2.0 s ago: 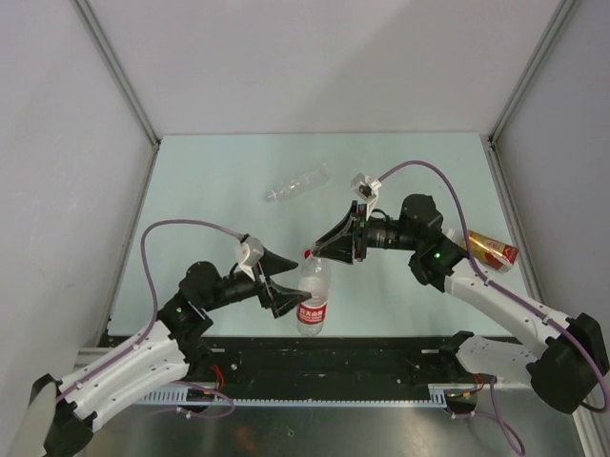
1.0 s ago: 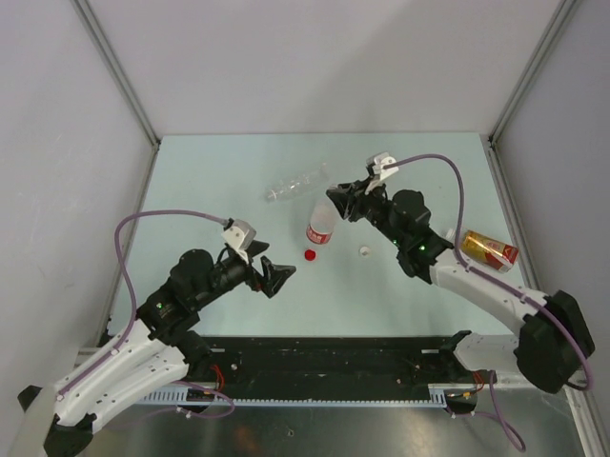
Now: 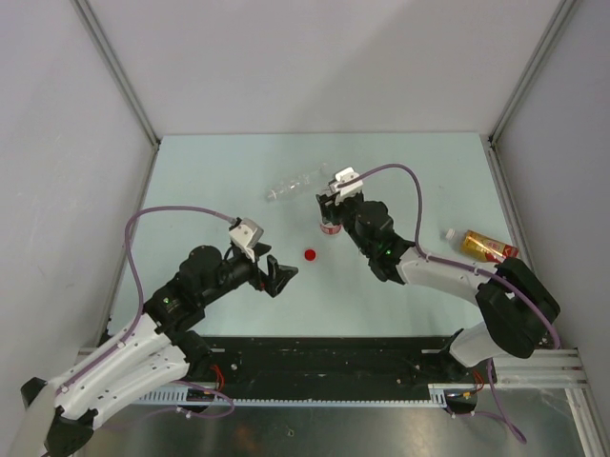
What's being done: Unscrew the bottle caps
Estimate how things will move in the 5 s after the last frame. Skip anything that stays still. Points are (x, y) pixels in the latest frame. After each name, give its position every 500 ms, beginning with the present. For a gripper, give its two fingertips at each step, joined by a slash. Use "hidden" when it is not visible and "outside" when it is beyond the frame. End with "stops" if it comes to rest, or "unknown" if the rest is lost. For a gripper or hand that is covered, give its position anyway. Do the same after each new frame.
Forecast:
bottle with gold and red label: (486, 248) (486, 248) (486, 248) (486, 248) (486, 248) (480, 246) (467, 241) (430, 234) (404, 239) (390, 246) (390, 247)
white bottle cap: (451, 234) (451, 234) hidden hidden (451, 234) (446, 231) (437, 222) (402, 215) (382, 217) (371, 222) (370, 222)
robot's left gripper: (271, 247)/(296, 267) (272, 248)/(297, 269) (274, 250)/(300, 270) (293, 257)/(316, 275) (293, 265)/(314, 284) (291, 270)/(311, 291) (289, 274)/(307, 293) (290, 276)/(308, 295) (292, 278)/(310, 296) stops
robot's right gripper: (318, 195)/(336, 185) (320, 190)/(349, 177) (343, 197)/(373, 185) (404, 203)/(438, 207) (474, 203)/(502, 227) (519, 247)/(529, 277) (502, 240)/(512, 264) (458, 229)/(477, 246) (425, 233)/(450, 244) (404, 219)/(436, 223) (370, 243)/(400, 238)

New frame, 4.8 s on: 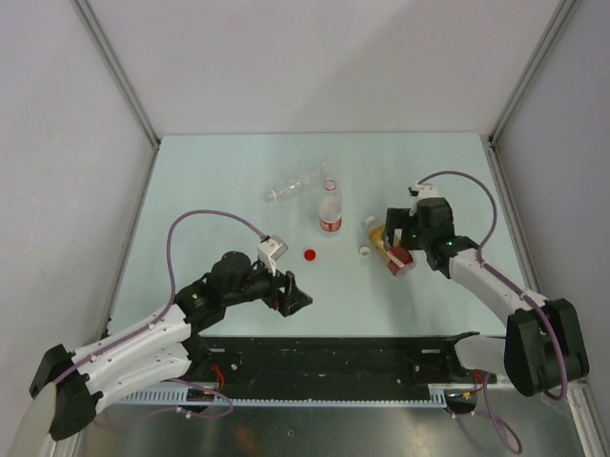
bottle with gold and red label: (390, 247) (390, 247) (393, 248) (390, 243) (392, 216) (374, 210) (355, 220) (349, 224) stops
white bottle cap: (370, 222) hidden hidden (376, 212) (384, 179) (366, 165) (344, 173) (336, 177) (335, 177) (333, 177) (341, 183)
robot's left gripper: (292, 282)/(311, 299) (293, 282)/(313, 297) (295, 280)/(315, 296) (294, 275)/(313, 292) (293, 269)/(313, 288) (296, 249)/(313, 273) (313, 238)/(326, 262) (339, 229)/(346, 253) (359, 235)/(358, 261) (361, 239)/(359, 252) (361, 241)/(358, 258)
robot's right gripper: (384, 235)/(414, 235) (370, 244)/(401, 237) (378, 240)/(403, 236) (383, 236)/(396, 236) (389, 205)/(403, 205) (378, 197)/(388, 195) (354, 213)/(359, 207) (356, 218)/(359, 210) (355, 219)/(357, 211) (354, 219)/(355, 210) (363, 223)/(366, 202)

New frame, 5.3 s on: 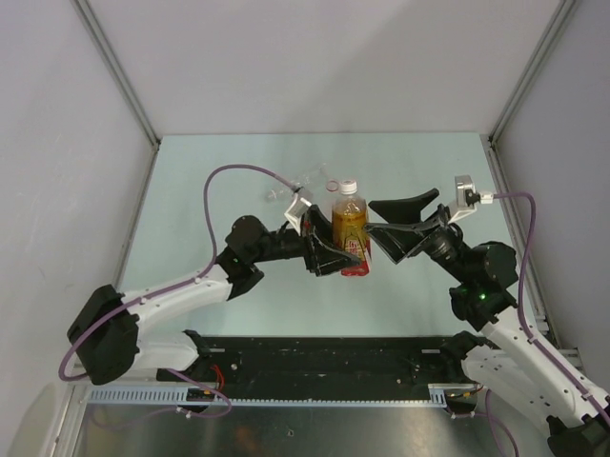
bottle with gold and red label: (351, 231) (324, 233) (305, 254) (306, 266) (311, 267) (315, 265) (316, 270) (319, 289) (326, 312) (326, 309) (319, 289)
white bottle cap: (348, 187) (327, 191) (313, 216) (316, 230) (320, 232) (324, 230) (323, 234) (326, 251) (332, 272) (332, 270) (325, 254)
robot's left gripper: (360, 243)/(361, 259) (327, 239)/(337, 255) (297, 260)/(310, 274) (293, 271)/(308, 285) (297, 274)/(312, 288) (300, 272)/(315, 287) (302, 276)/(316, 291) (317, 292)/(325, 310) (331, 320)/(328, 341) (332, 314)/(330, 336) (321, 292)/(327, 312)
robot's right gripper: (365, 222)/(371, 202) (355, 216)/(366, 205) (337, 212)/(354, 208) (315, 227)/(335, 223) (313, 229)/(327, 226) (320, 227)/(327, 225) (318, 231)/(325, 229) (319, 248)/(323, 241) (327, 278)/(325, 268) (330, 278)/(326, 257) (334, 260)/(338, 227)

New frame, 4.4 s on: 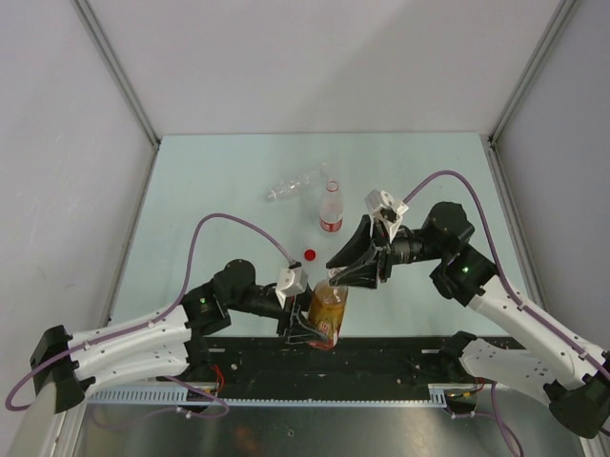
bottle with gold and red label: (327, 312) (320, 292) (316, 273) (315, 262) (315, 261) (315, 263) (316, 273) (319, 298) (324, 319) (323, 312) (318, 292)
white bottle cap: (334, 273) (327, 257) (322, 240) (323, 229) hidden hidden (321, 241) (323, 262) (331, 283) (330, 275) (323, 257)
robot's left gripper: (331, 317)/(329, 338) (323, 296)/(328, 317) (310, 274)/(323, 290) (299, 266)/(316, 280) (301, 270)/(316, 284) (298, 271)/(315, 284) (304, 273)/(319, 288) (319, 299)/(325, 319) (330, 324)/(327, 347) (328, 315)/(327, 338) (319, 296)/(325, 316)
robot's right gripper: (330, 279)/(326, 264) (335, 267)/(336, 233) (320, 235)/(340, 217) (321, 228)/(347, 219) (318, 233)/(334, 227) (317, 234)/(323, 232) (316, 239)/(321, 234) (318, 264)/(319, 256) (330, 290)/(327, 281) (330, 285)/(326, 264) (331, 272)/(334, 234)

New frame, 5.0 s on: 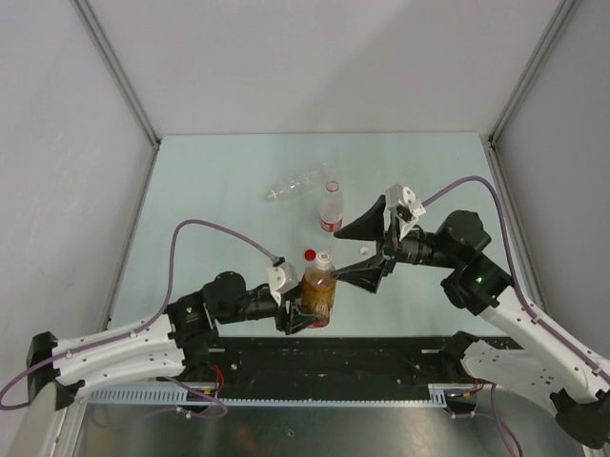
bottle with gold and red label: (318, 293) (309, 268) (301, 254) (302, 252) (304, 253) (303, 254) (306, 268) (315, 293) (319, 321) (322, 324) (314, 302)
white bottle cap: (323, 258) (315, 235) (307, 223) (312, 221) (313, 223) (312, 224) (312, 234) (316, 259) (324, 286) (327, 291) (312, 270)
robot's left gripper: (319, 295)/(325, 316) (305, 272)/(319, 287) (290, 262)/(308, 274) (290, 262)/(308, 274) (291, 264)/(308, 276) (289, 266)/(307, 277) (296, 272)/(312, 285) (318, 296)/(325, 316) (326, 324)/(323, 348) (330, 328)/(324, 352) (320, 300)/(323, 323)
robot's right gripper: (331, 271)/(334, 234) (324, 233)/(342, 213) (315, 225)/(336, 216) (308, 230)/(322, 224) (309, 226)/(317, 223) (309, 226)/(315, 224) (310, 236)/(315, 230) (317, 264)/(316, 255) (329, 290)/(323, 279) (334, 294)/(328, 283) (335, 273)/(328, 234)

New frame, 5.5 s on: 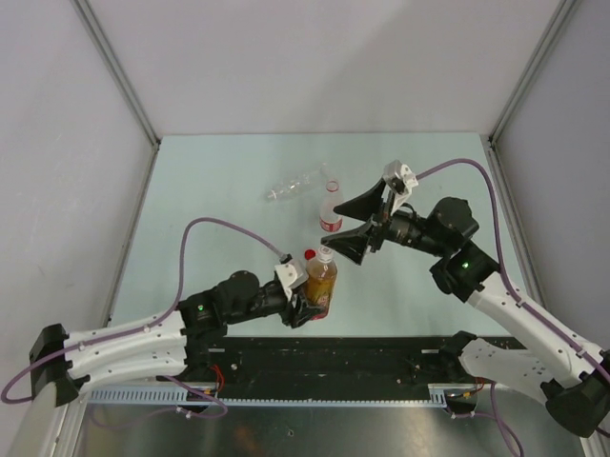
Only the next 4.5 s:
bottle with gold and red label: (319, 285) (308, 269) (300, 259) (298, 259) (302, 262) (315, 278) (323, 308) (323, 322) (320, 327) (317, 284)
white bottle cap: (325, 251) (312, 237) hidden (300, 225) (303, 227) (316, 241) (327, 271) (329, 265) (329, 255) (345, 222)
robot's left gripper: (316, 288)/(325, 307) (299, 265)/(315, 277) (291, 267)/(308, 278) (289, 266)/(306, 277) (292, 268)/(309, 279) (316, 281)/(327, 299) (331, 313)/(330, 336) (335, 345)/(323, 368) (329, 328)/(323, 353) (319, 286)/(327, 307)
robot's right gripper: (322, 238)/(333, 209) (311, 220)/(336, 207) (293, 228)/(312, 217) (297, 227)/(304, 223) (302, 228)/(308, 224) (315, 245)/(316, 237) (332, 278)/(327, 268) (340, 282)/(333, 272) (332, 261)/(328, 251) (345, 221)/(348, 216)

